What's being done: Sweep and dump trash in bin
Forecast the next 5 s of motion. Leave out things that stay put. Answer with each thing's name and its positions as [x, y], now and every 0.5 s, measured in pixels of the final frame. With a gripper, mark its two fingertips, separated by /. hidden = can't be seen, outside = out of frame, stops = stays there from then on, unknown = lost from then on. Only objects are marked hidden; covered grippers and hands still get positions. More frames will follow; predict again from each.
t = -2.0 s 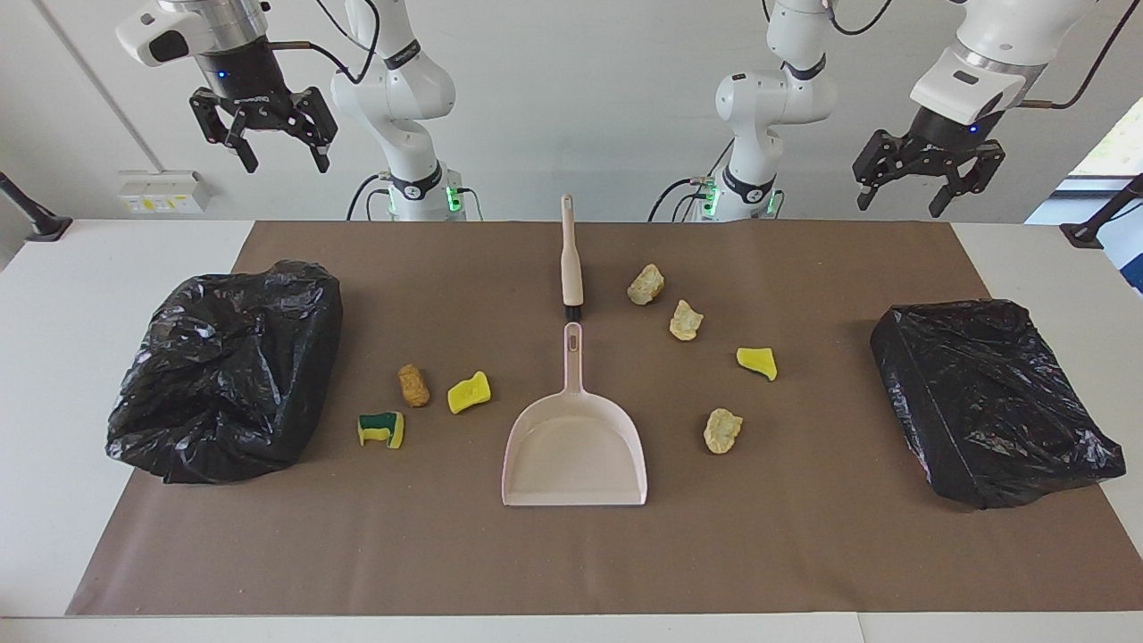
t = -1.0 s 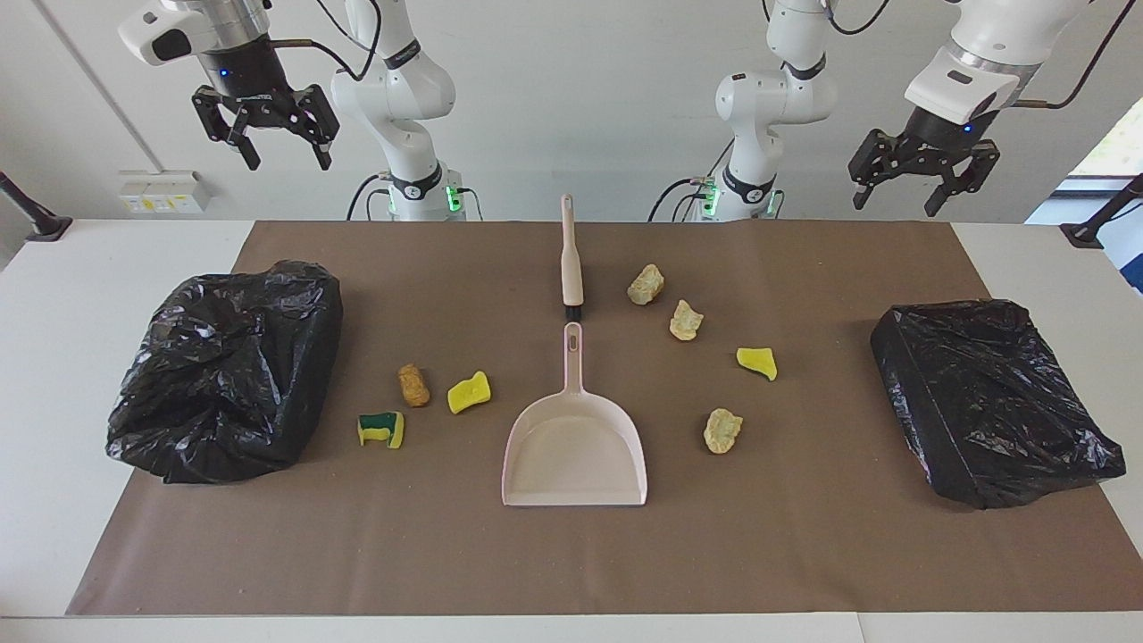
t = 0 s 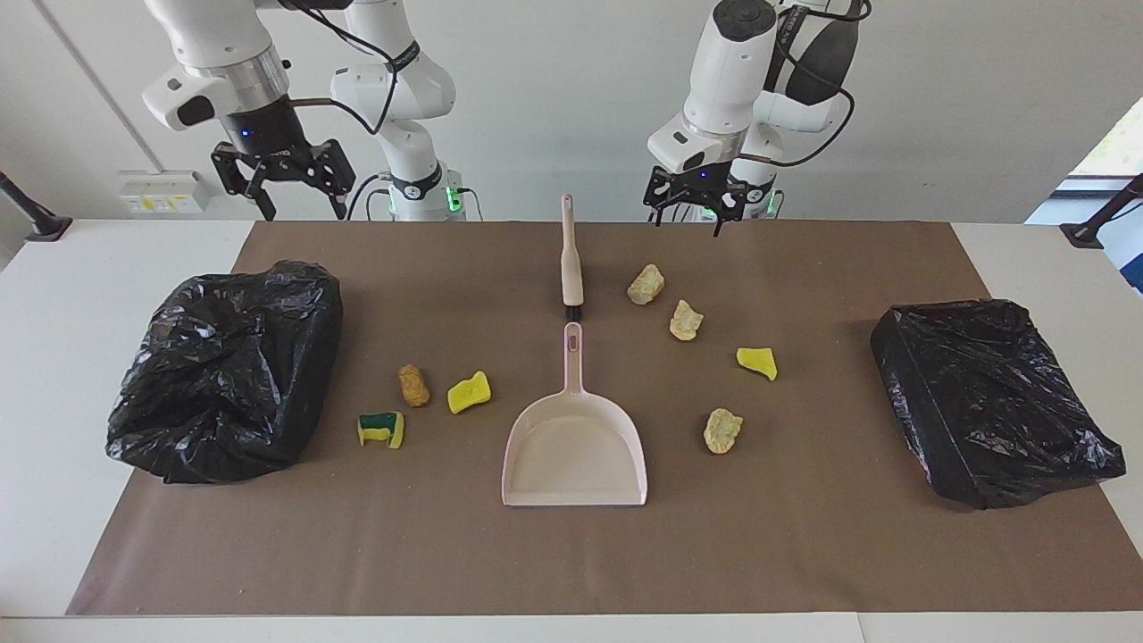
beige hand brush: [571, 264] [571, 264] [571, 264] [571, 264] [571, 264] [595, 274] [620, 284] [674, 313] [741, 347] [825, 377] [841, 377]
robot's left gripper: [661, 224]/[713, 233] [604, 221]/[650, 229] [558, 216]/[600, 221] [548, 222]/[584, 226] [559, 231]/[575, 233] [570, 235]/[581, 235] [613, 248]/[625, 248] [661, 272]/[674, 272] [730, 302]/[744, 302] [813, 328]/[828, 330] [831, 329]/[846, 331]
robot's right gripper: [275, 218]/[340, 217] [330, 299]/[391, 301] [441, 343]/[495, 352] [464, 348]/[517, 357] [467, 349]/[520, 358] [494, 350]/[545, 362] [529, 366]/[580, 374] [540, 364]/[590, 370] [546, 361]/[594, 363] [560, 362]/[578, 362] [545, 354]/[562, 348]

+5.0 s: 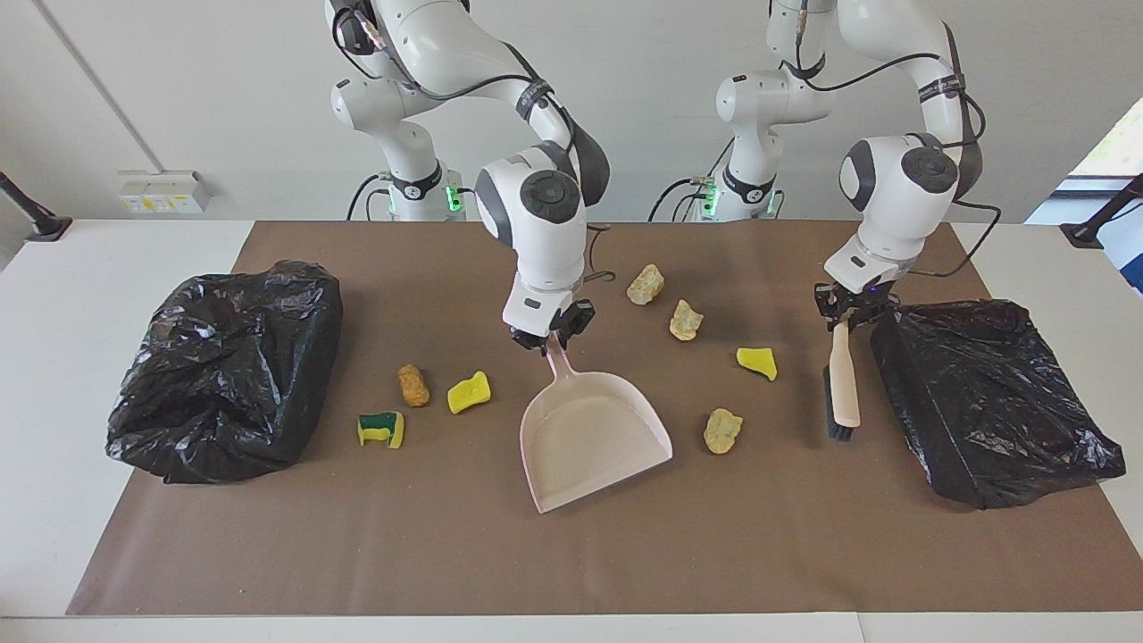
pink dustpan: [589, 427] [579, 399] [568, 372] [557, 345] [568, 352] stops
beige hand brush: [841, 377] [810, 373] [778, 369] [746, 364] [699, 351] [727, 366] [771, 401] [715, 386] [650, 358] [619, 346] [656, 336]
bread chunk with striped crust: [721, 430] [721, 430] [721, 430] [721, 430] [721, 430] [721, 430] [718, 429] [681, 411] [619, 373] [589, 352] [592, 351]
yellow sponge wedge: [757, 363] [747, 358] [736, 354] [725, 350] [679, 330] [685, 340] [688, 341] [684, 337] [667, 326] [645, 325] [643, 322]
robot's left gripper: [831, 329]/[846, 331] [826, 327]/[841, 330] [793, 323]/[806, 326] [746, 317]/[759, 319] [697, 304]/[710, 307] [724, 318]/[738, 319] [774, 353]/[788, 356] [734, 345]/[746, 351] [672, 314]/[683, 321] [643, 304]/[655, 310] [666, 290]/[679, 294]
robot's right gripper: [544, 353]/[561, 347] [499, 322]/[512, 309] [485, 305]/[494, 293] [487, 308]/[495, 296] [498, 320]/[505, 308] stops

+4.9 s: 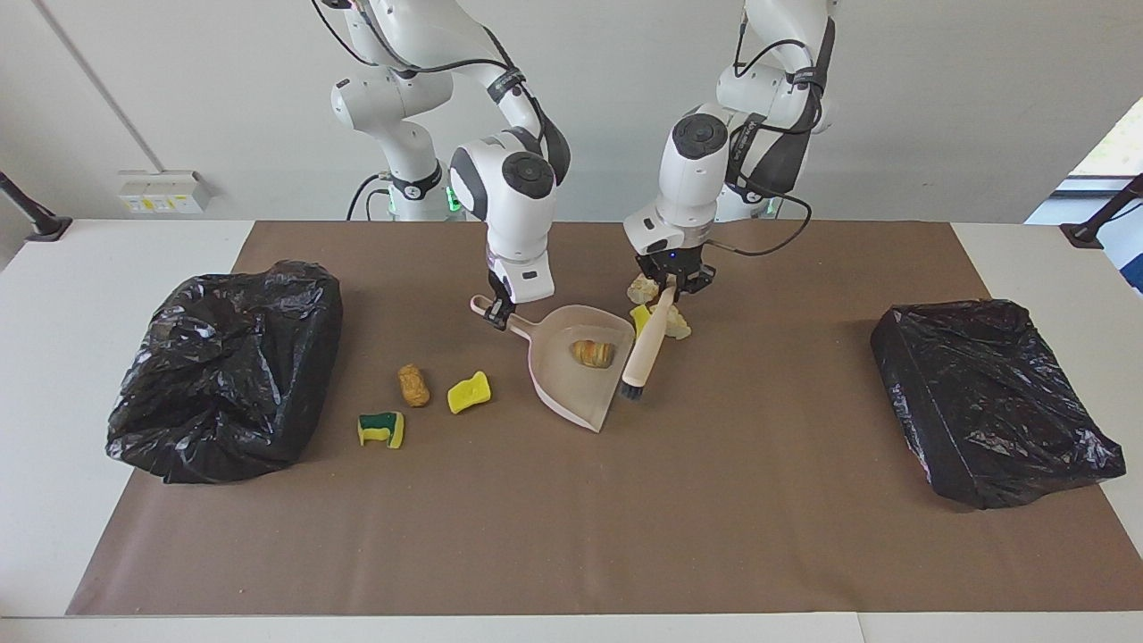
pink dustpan: [571, 359] [561, 337] [571, 315] stops
beige hand brush: [650, 339] [698, 312] [711, 288] [684, 293] [657, 300] [623, 294] [654, 269] [670, 255] [637, 272] [609, 279] [632, 284]
tan bread chunk: [646, 284] [646, 284] [646, 284] [646, 284] [642, 284] [638, 283] [636, 284] [636, 284] [609, 299] [587, 305] [584, 307]
tan bread chunk: [673, 321] [670, 321] [670, 321] [667, 322] [643, 326] [607, 331] [598, 334] stops
bread chunk with striped crust: [593, 354] [581, 333] [590, 309] [584, 302] [581, 301] [572, 296] [570, 295] [570, 295] [565, 295] stops
yellow sponge wedge: [643, 321] [645, 323] [645, 323] [642, 323] [617, 319] [580, 318] [571, 318] [571, 318] [567, 322] stops
robot's left gripper: [662, 295]/[674, 299] [689, 265]/[702, 265] [691, 244]/[703, 241] [661, 255]/[672, 252] [636, 262]/[647, 260] [596, 255]/[608, 255] [631, 229]/[642, 227] [644, 218]/[655, 213] [611, 241]/[622, 238] [586, 241]/[597, 240] [620, 243]/[632, 242]
robot's right gripper: [501, 328]/[508, 316] [488, 320]/[493, 306] [504, 304]/[506, 291] stops

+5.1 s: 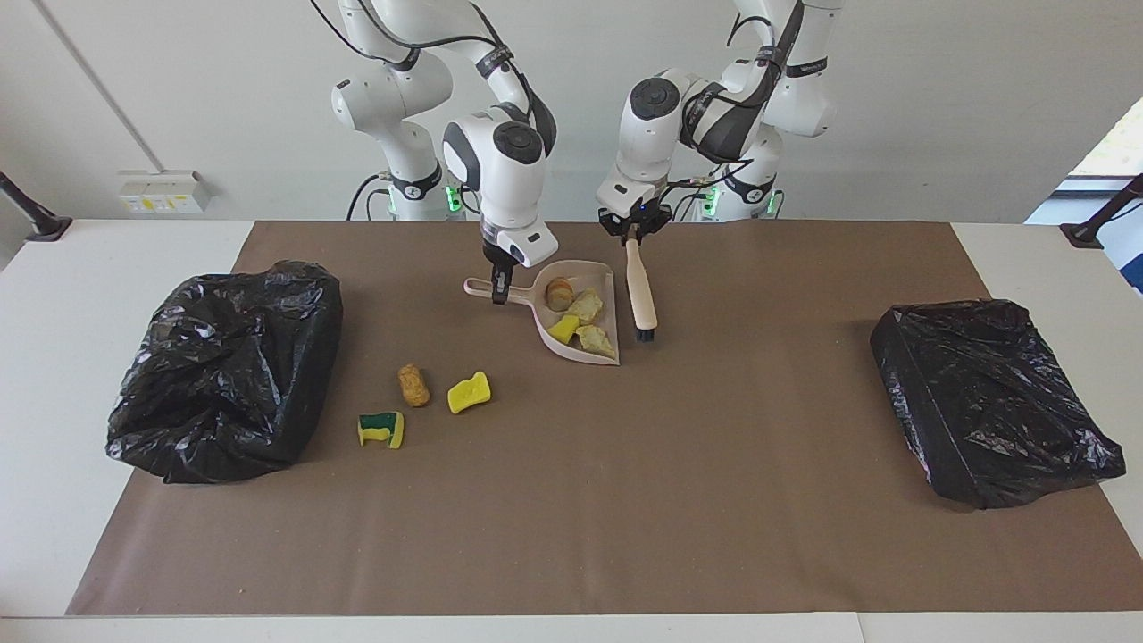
pink dustpan: [566, 307] [546, 307] [456, 314] [349, 320] [255, 319] [196, 308] [183, 307] [176, 304] [175, 294] [164, 285] [160, 279]
beige hand brush: [639, 286] [639, 279] [610, 253] [596, 242] stops
tan bread chunk: [584, 307] [567, 306] [478, 314] [373, 322] [280, 320] [233, 310] [240, 309] [245, 310] [253, 307] [249, 315] [238, 325]
tan bread chunk: [595, 339] [571, 341] [465, 355] [344, 364] [248, 362] [209, 350] [219, 349] [220, 348] [256, 346] [286, 348] [286, 348]
bread chunk with striped crust: [559, 293] [542, 290] [460, 292] [364, 295] [273, 296] [229, 286] [242, 286] [248, 289] [258, 288] [255, 295] [248, 304]
yellow sponge wedge: [564, 329] [541, 325] [438, 331] [323, 335] [226, 334] [178, 326] [181, 327] [180, 326] [209, 329] [237, 347] [241, 363]
robot's left gripper: [623, 244]/[635, 243] [623, 239]/[635, 238] [593, 217]/[604, 216] [582, 206]/[592, 205] [578, 213]/[597, 211] [582, 232]/[627, 233] [685, 239]/[741, 243] [808, 211]/[874, 216] [830, 212]/[898, 217] [857, 208]/[924, 211] [887, 211]/[953, 210]
robot's right gripper: [499, 303]/[501, 290] [477, 292]/[481, 279] [395, 277]/[405, 264] [258, 275]/[273, 263] [168, 271]/[185, 260] [84, 257]/[98, 244] [80, 279]/[88, 264] [66, 267]/[74, 252] [78, 260]/[84, 243] [67, 247]/[75, 231] [39, 215]/[54, 203]

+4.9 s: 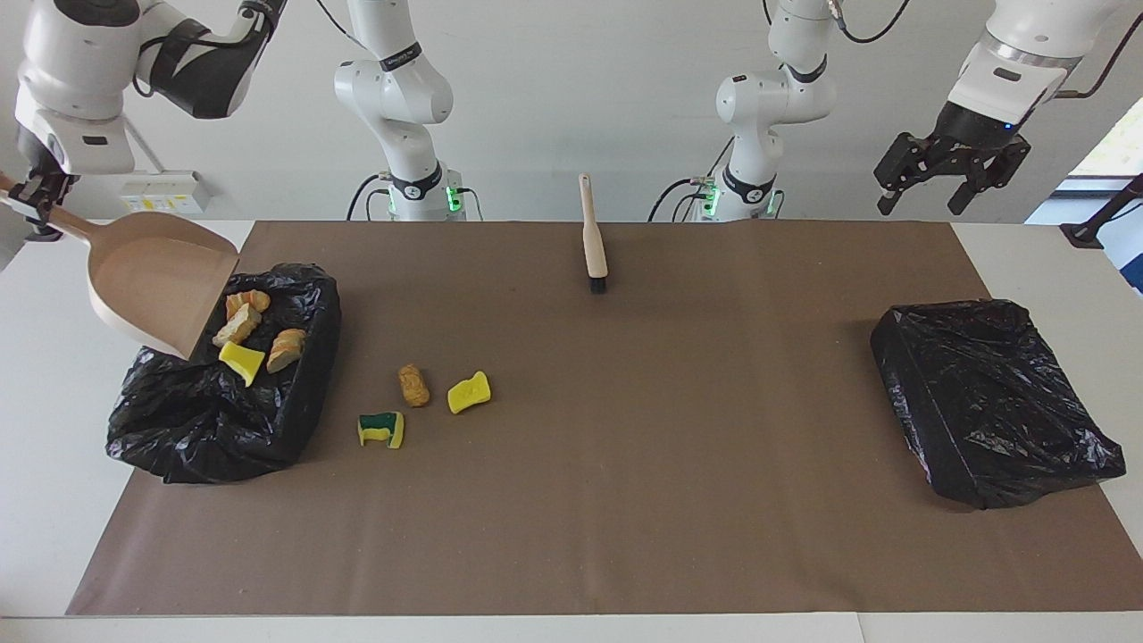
pink dustpan: [148, 277] [193, 289] [272, 334] [408, 375] [533, 407] [610, 426] [638, 430] stops
robot's left gripper: [887, 211]/[952, 210] [886, 211]/[952, 210] [886, 211]/[952, 210] [886, 211]/[952, 210] [886, 211]/[952, 210] [883, 210]/[949, 210] [875, 209]/[941, 209] [879, 217]/[947, 218] [819, 288]/[887, 295] [721, 341]/[783, 351] [634, 375]/[689, 382]
robot's right gripper: [36, 221]/[49, 207] [83, 229]/[102, 218] [202, 261]/[224, 253] [378, 293]/[398, 290] [514, 325]/[532, 324] [599, 353]/[616, 352] [606, 357]/[636, 356] [567, 315]/[619, 316] [554, 251]/[602, 248] [554, 216]/[596, 209] [567, 211]/[607, 206]

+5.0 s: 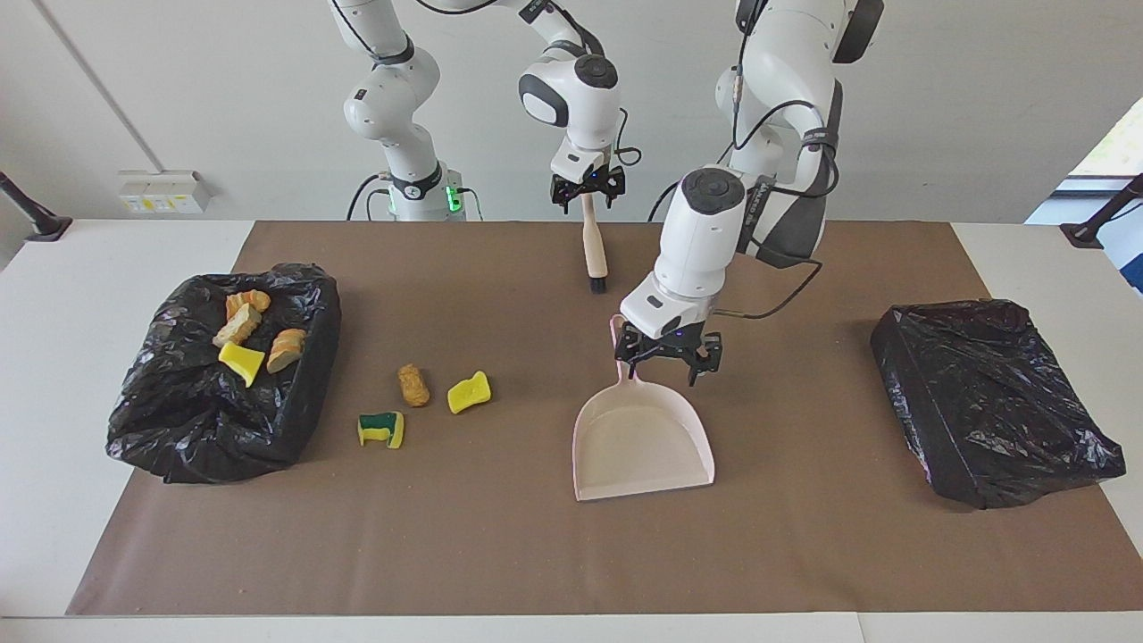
pink dustpan: [639, 430] [639, 430] [639, 430] [639, 430] [627, 429] [633, 430] [624, 416] [616, 401] [600, 379] stops
beige hand brush: [593, 239] [593, 239] [593, 239] [593, 242] [589, 248] [565, 258] [492, 290] [417, 338] [363, 391] [375, 401] [425, 391]
green and yellow sponge piece: [380, 429] [380, 429] [380, 429] [380, 429] [380, 429] [380, 429] [380, 429] [380, 429] [380, 429] [390, 423] [431, 414]
brown nugget: [413, 384] [413, 384] [413, 384] [413, 384] [413, 384] [413, 384] [413, 384] [413, 384] [413, 384] [413, 384] [445, 374]
robot's left gripper: [633, 376]/[687, 382] [620, 374]/[670, 380] [609, 366]/[658, 372] [612, 360]/[643, 364] [623, 361]/[640, 363] [653, 361]/[670, 366] [667, 352]/[681, 362] [671, 349]/[682, 361] [652, 330]/[660, 343] stops
robot's right gripper: [568, 212]/[607, 206] [570, 213]/[609, 208] [573, 214]/[601, 210] [582, 215]/[592, 214] [577, 222]/[588, 221] [549, 227]/[561, 226] [485, 250]/[498, 250] [409, 294]/[423, 293] [340, 348]/[355, 347] [358, 351]/[372, 350] [410, 344]/[423, 341]

